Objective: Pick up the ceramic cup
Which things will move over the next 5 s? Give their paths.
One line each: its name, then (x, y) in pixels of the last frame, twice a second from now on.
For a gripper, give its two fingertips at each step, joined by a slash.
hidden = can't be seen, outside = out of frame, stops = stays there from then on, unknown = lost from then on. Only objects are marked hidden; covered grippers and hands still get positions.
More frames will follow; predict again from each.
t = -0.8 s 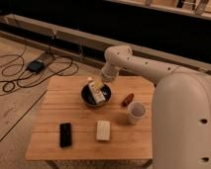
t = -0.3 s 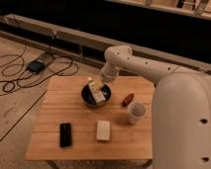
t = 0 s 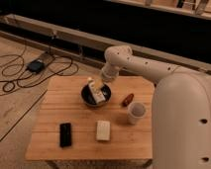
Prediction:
robot's right gripper: (94, 93)/(109, 85) (94, 93)/(109, 85) (94, 93)/(109, 85) (94, 94)/(109, 85) (97, 95)/(113, 86) (102, 100)/(119, 91) (107, 107)/(127, 99) (109, 116)/(129, 109) (111, 119)/(131, 112) (114, 118)/(133, 110) (116, 118)/(132, 111)

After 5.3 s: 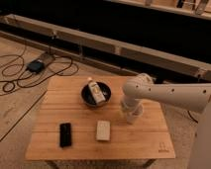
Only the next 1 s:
translucent white cup: (134, 112) (130, 109) (129, 103)
robot's right gripper: (120, 118)/(128, 114) (123, 114)/(124, 113) (122, 107)/(123, 106)

